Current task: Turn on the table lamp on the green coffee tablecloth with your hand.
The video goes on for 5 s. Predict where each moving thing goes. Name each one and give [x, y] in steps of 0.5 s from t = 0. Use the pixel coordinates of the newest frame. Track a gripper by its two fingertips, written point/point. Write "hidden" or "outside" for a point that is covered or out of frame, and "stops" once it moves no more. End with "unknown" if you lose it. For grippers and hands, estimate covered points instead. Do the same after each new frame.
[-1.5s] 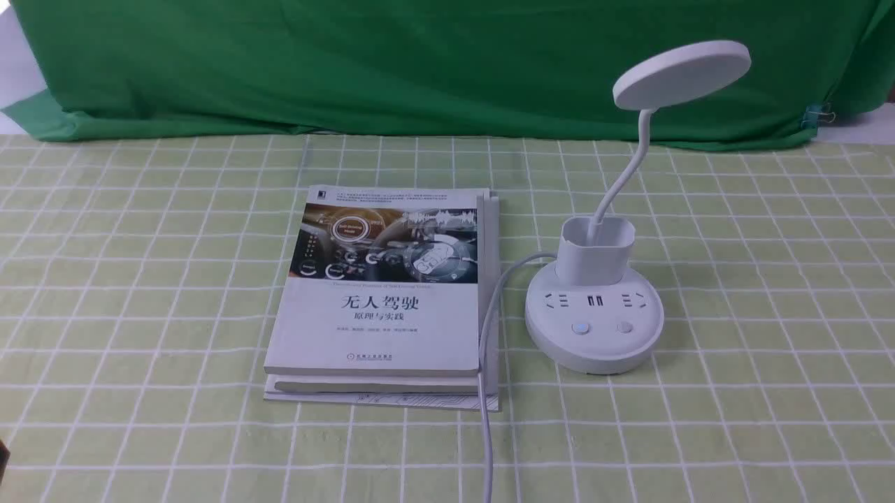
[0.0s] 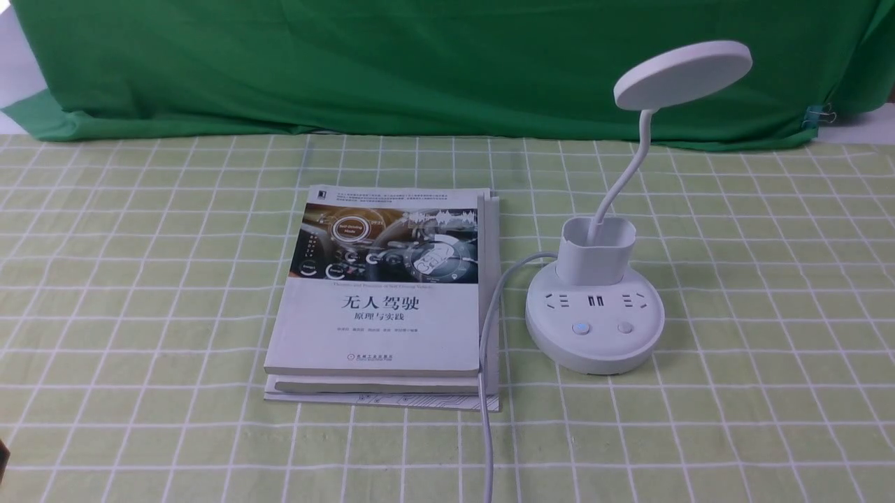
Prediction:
robot's right gripper: outside [884, 381]/[888, 380] [695, 344]/[698, 343] [644, 310]/[647, 309] [628, 314]/[631, 313] [628, 306]/[630, 305] [645, 323]/[648, 322] [727, 365]/[730, 364] [826, 383]/[831, 381] outside outside

